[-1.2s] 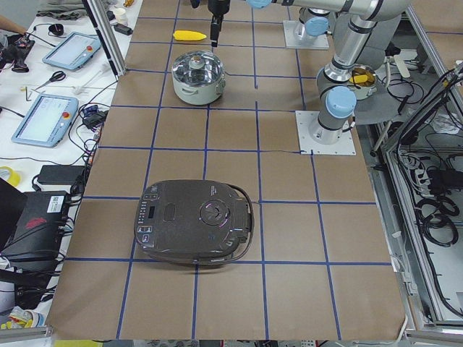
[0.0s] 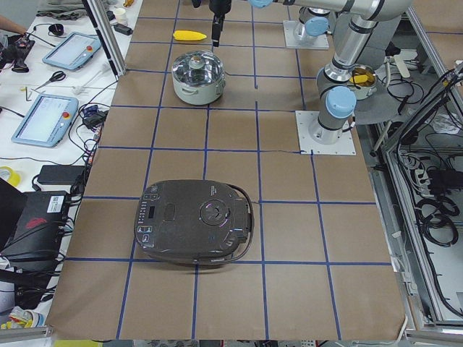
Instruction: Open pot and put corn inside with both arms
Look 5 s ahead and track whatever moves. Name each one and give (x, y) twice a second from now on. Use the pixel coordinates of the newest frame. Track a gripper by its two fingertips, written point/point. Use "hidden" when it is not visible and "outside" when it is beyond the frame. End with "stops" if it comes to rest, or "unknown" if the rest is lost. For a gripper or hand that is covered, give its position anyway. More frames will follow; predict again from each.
glass pot lid: (198, 67) (198, 67) (198, 67) (198, 67) (198, 67) (198, 67) (198, 67) (198, 67) (196, 74) (192, 86) (189, 97)
left gripper: outside outside outside outside outside (188, 25)/(188, 19) (188, 31)/(188, 25) (187, 36)/(187, 30) (187, 37)/(187, 32) (185, 36)/(185, 31) (184, 35)/(184, 30)
right gripper: (216, 47)/(216, 43) (215, 47)/(215, 43) (214, 47)/(214, 43) (210, 49)/(210, 45) (202, 56)/(202, 51) (196, 62)/(196, 56) (195, 63)/(196, 58) (195, 65)/(195, 60) (193, 73)/(193, 67) (189, 84)/(189, 79) (185, 96)/(185, 91)

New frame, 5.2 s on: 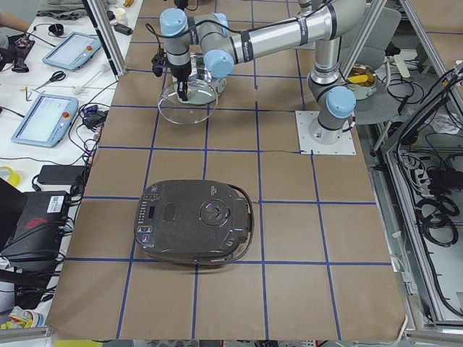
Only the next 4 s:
glass pot lid: (187, 102) (194, 123) (201, 143) (204, 150) stops
yellow corn cob: hidden hidden (187, 49) (191, 55) (197, 64) (197, 72) (197, 78) stops
left gripper: (184, 34)/(184, 30) (184, 42)/(184, 37) (184, 50)/(184, 44) (188, 59)/(188, 53) (195, 68)/(196, 61) (193, 61)/(194, 55) (191, 55)/(192, 48) outside outside
right gripper: (184, 101)/(184, 95) (191, 122)/(191, 116) (198, 143)/(198, 137) (201, 149)/(201, 144) (201, 148)/(201, 142) (200, 149)/(200, 142) (200, 137)/(200, 129) (202, 100)/(203, 94) (205, 64)/(205, 58)

